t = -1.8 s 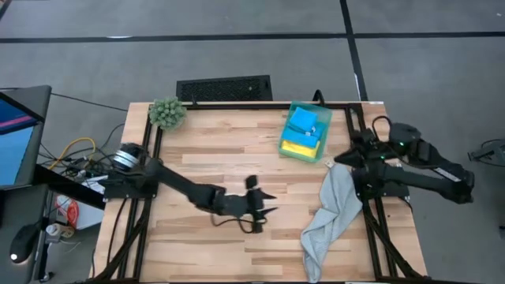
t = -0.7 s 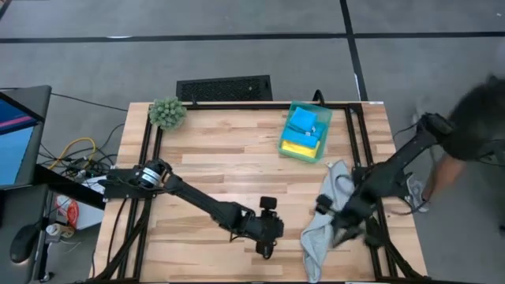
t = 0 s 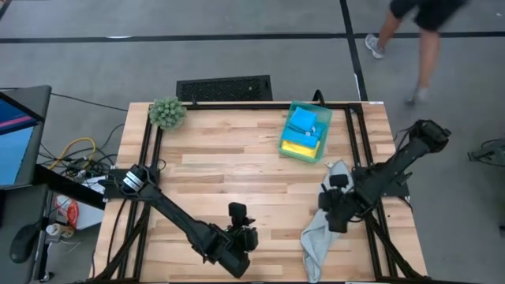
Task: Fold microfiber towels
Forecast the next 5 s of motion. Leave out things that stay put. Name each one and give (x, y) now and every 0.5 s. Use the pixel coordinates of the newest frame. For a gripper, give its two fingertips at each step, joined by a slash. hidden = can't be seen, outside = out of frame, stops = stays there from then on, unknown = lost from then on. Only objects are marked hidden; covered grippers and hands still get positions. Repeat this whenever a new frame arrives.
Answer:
light grey microfiber towel: (330, 217) (330, 217) (322, 217) (306, 213) (275, 205) (275, 209) (275, 210) (277, 210) (270, 216) (263, 196) (252, 145)
robot's left gripper: (256, 219)/(256, 226) (245, 219)/(246, 226) (245, 220)/(246, 227) (244, 215)/(246, 222) (233, 202)/(237, 207) (237, 213)/(240, 219) (236, 211)/(237, 218) (243, 216)/(244, 221) (237, 213)/(237, 213) (227, 195)/(227, 195) (201, 117)/(201, 117)
robot's right gripper: (327, 210)/(327, 201) (317, 216)/(317, 206) (317, 215)/(317, 212) (291, 192)/(291, 192) (285, 197)/(285, 196) (289, 220)/(288, 218) (288, 225)/(288, 223) (289, 227)/(288, 225) (288, 226)/(288, 225) (282, 191)/(282, 189) (286, 120)/(287, 118)

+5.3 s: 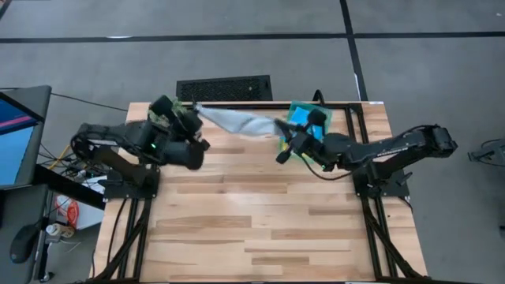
light grey microfiber towel: (241, 123) (245, 163) (251, 175) (252, 177) (252, 177) (252, 177) (252, 178) (252, 178) (252, 179) (255, 182) (259, 187)
robot's left gripper: (196, 108)/(196, 108) (202, 174)/(202, 174) (208, 196)/(208, 196) (209, 196)/(209, 196) (209, 196)/(209, 196) (209, 196)/(209, 196) (209, 196)/(209, 196) (209, 196)/(209, 196) (209, 197)/(209, 197) (209, 201)/(209, 201) (207, 214)/(207, 214)
robot's right gripper: (277, 118)/(278, 117) (262, 180)/(262, 178) (269, 225)/(268, 219) (267, 223)/(267, 216) (266, 220)/(266, 211) (265, 220)/(265, 211) (267, 217)/(267, 210) (267, 214)/(267, 208) (264, 211)/(264, 211) (269, 221)/(269, 221) (285, 244)/(285, 242)

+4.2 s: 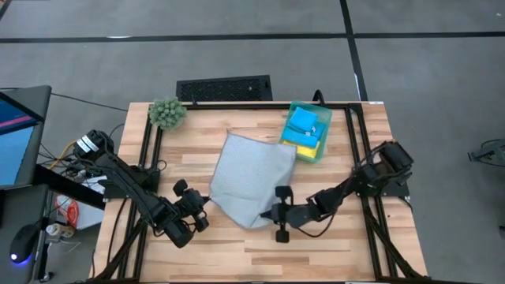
light grey microfiber towel: (252, 179) (257, 184) (261, 189) (265, 194) (268, 189) (270, 185) (270, 186) (270, 186) (269, 187) (266, 190) (258, 196)
robot's left gripper: (210, 198)/(210, 198) (208, 203)/(208, 203) (210, 219)/(210, 219) (222, 207)/(222, 207) (229, 176)/(229, 176) (232, 164)/(232, 164) (233, 164)/(233, 164) (233, 166)/(236, 171) (240, 184)/(242, 191) (237, 197)/(237, 198) (231, 214)/(231, 214)
robot's right gripper: (261, 215)/(261, 214) (278, 231)/(278, 230) (286, 244)/(286, 244) (291, 226)/(291, 225) (296, 203)/(296, 203) (305, 187)/(306, 187) (308, 185)/(309, 185) (308, 184)/(311, 181) (316, 180)/(321, 175) (299, 187)/(303, 181) (260, 206)/(260, 199)

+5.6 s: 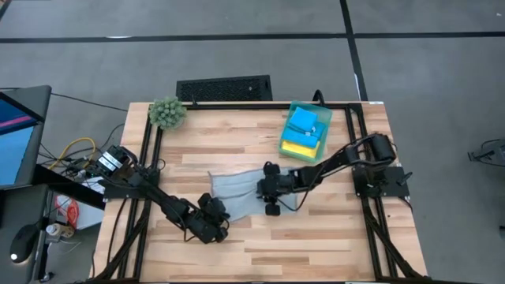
light grey microfiber towel: (253, 193) (250, 195) (249, 195) (249, 194) (249, 194) (249, 194) (249, 197) (249, 201) stops
robot's left gripper: (229, 217)/(229, 217) (227, 219)/(227, 219) (227, 220)/(227, 220) (227, 221)/(227, 221) (227, 222)/(227, 222) (227, 221)/(227, 222) (224, 220)/(224, 220) (223, 222)/(224, 223) (219, 231)/(220, 240) (212, 234)/(213, 244) (212, 232)/(213, 242)
robot's right gripper: (256, 198)/(256, 192) (264, 175)/(265, 170) (262, 191)/(261, 185) (265, 165)/(267, 159) (273, 188)/(272, 182) (288, 206)/(287, 199) (294, 216)/(293, 210) (294, 220)/(294, 214) (288, 225)/(287, 216) stops

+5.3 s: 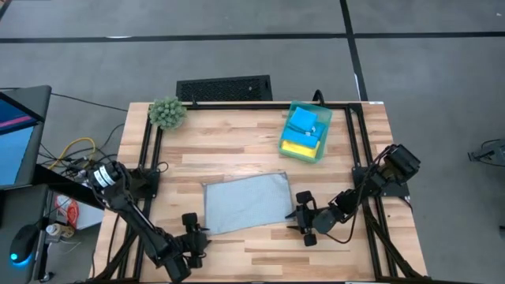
light grey microfiber towel: (248, 203) (248, 203) (248, 204) (248, 205) (250, 176) (252, 181) (253, 202) (253, 197) stops
robot's left gripper: (210, 230)/(211, 241) (209, 227)/(211, 237) (209, 231)/(209, 233) (210, 227)/(210, 227) (209, 177)/(209, 177) (208, 167)/(208, 167) (213, 212)/(213, 212) (211, 203)/(211, 203) (213, 193)/(213, 193) (211, 192)/(213, 195) (210, 184)/(215, 192)
robot's right gripper: (287, 226)/(286, 216) (287, 225)/(286, 216) (287, 220)/(287, 216) (285, 216)/(285, 216) (289, 163)/(289, 163) (293, 165)/(293, 165) (292, 214)/(292, 214) (289, 194)/(289, 193) (288, 187)/(288, 187) (286, 185)/(287, 183) (291, 181)/(292, 178)

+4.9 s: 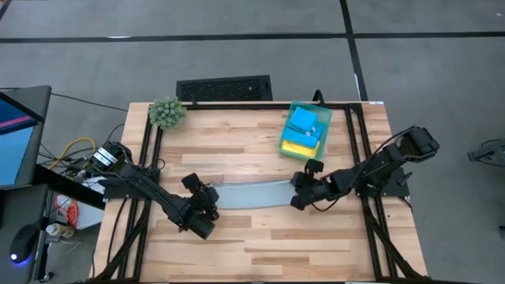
light grey microfiber towel: (255, 195) (255, 195) (256, 194) (256, 194) (256, 194) (256, 194) (255, 194) (254, 195) (252, 195) (245, 195) (239, 196)
robot's left gripper: (209, 184)/(214, 193) (215, 191)/(219, 199) (221, 195)/(223, 199) (227, 197)/(228, 201) (231, 192)/(232, 196) (228, 193)/(230, 197) (228, 194)/(229, 198) (229, 197)/(230, 201) (224, 198)/(225, 202) (232, 200)/(233, 204) (234, 201)/(235, 205)
robot's right gripper: (290, 182)/(291, 180) (294, 176)/(296, 173) (294, 186)/(295, 184) (296, 183)/(298, 181) (300, 188)/(307, 181) (295, 192)/(303, 186) (298, 191)/(299, 190) (299, 189)/(300, 189) (286, 191)/(286, 191) (264, 190)/(265, 190) (243, 192)/(243, 191)

